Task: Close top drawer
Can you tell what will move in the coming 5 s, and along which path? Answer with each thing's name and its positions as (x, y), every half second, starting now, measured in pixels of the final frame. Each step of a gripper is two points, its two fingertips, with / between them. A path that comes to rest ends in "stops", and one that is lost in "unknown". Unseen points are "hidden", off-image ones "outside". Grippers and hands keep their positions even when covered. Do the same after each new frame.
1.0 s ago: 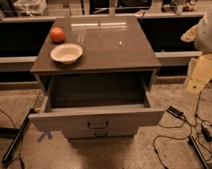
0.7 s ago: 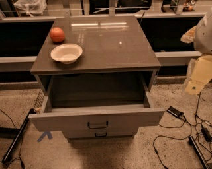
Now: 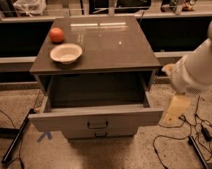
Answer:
gray drawer with black handle: (97, 100) (97, 100) (97, 100) (97, 100) (97, 100) (97, 100) (97, 100) (97, 100) (97, 100) (97, 96) (97, 93)
robot gripper with tan fingers: (167, 124)/(162, 70) (158, 140)/(155, 86) (157, 142)/(154, 88) (146, 140)/(143, 109) (134, 138)/(132, 130) (132, 137)/(130, 130) (129, 136)/(128, 130) (124, 132)/(123, 127) (124, 127)/(123, 124) (123, 123)/(122, 120) (119, 120)/(118, 117)

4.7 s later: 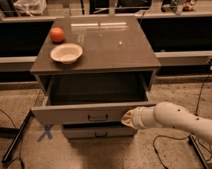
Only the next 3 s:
gray drawer with black handle: (97, 95) (97, 92) (97, 90) (97, 87) (97, 85) (97, 83) (97, 82)
robot gripper with tan fingers: (122, 122)/(122, 119) (117, 119)/(116, 116) (112, 115)/(112, 112) (108, 112)/(108, 109) (106, 110)/(105, 107) (104, 109)/(104, 106) (103, 108)/(102, 105)

